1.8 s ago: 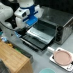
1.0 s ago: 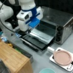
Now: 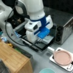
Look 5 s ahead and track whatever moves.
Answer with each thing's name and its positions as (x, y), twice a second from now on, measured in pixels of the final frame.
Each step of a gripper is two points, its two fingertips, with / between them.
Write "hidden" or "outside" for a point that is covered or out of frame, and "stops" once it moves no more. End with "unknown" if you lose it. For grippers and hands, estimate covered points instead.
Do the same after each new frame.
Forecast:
gripper: (39, 43)/(47, 36) (47, 55)/(55, 47) (48, 62)/(56, 53) (43, 72)/(50, 61) outside/(48, 64) outside/(49, 69) outside/(49, 70) outside/(49, 71) outside/(49, 71) outside outside

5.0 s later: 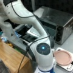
gripper: outside outside outside outside outside outside outside outside outside/(60, 72) (60, 72)/(63, 68) (61, 68)/(64, 64)

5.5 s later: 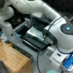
pink pan with white handle: (62, 57) (62, 57) (62, 57) (62, 57) (62, 57) (62, 57) (61, 58) stops
gripper: (62, 63)/(65, 60) (62, 59)/(65, 56) (60, 57)/(63, 55) (59, 58)/(62, 55) (59, 58)/(62, 55) (59, 59)/(62, 55) (57, 60)/(64, 54) (57, 60)/(64, 54) (57, 59)/(64, 52) (57, 57)/(64, 51) (56, 56)/(63, 50)

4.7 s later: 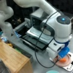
gripper: (56, 57)/(64, 50) (55, 56)/(63, 50) (54, 58)/(61, 51) (52, 61)/(60, 53) (53, 63)/(59, 54) (48, 69)/(55, 59) (48, 72)/(54, 62) outside/(54, 68) outside/(53, 72) outside outside

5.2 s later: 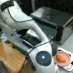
teal bowl: hidden hidden hidden hidden hidden (53, 72) (54, 72) (55, 72) (56, 72) (58, 70) (59, 66)
gripper: outside outside outside outside outside outside outside outside outside outside (53, 72)/(53, 72)

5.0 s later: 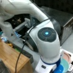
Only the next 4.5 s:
teal bowl: (59, 66) (60, 56) (55, 48) (50, 41) (47, 38) (44, 36) (40, 34) (40, 33) (40, 32) (39, 31)
gripper: (53, 72)/(53, 72) (52, 63)/(52, 62) (48, 53)/(48, 52) (44, 45)/(44, 45) (40, 41)/(40, 41) (38, 39)/(38, 39) (35, 37)/(35, 37) (34, 36)/(35, 36) (34, 35)/(35, 35) (34, 33)/(34, 32)

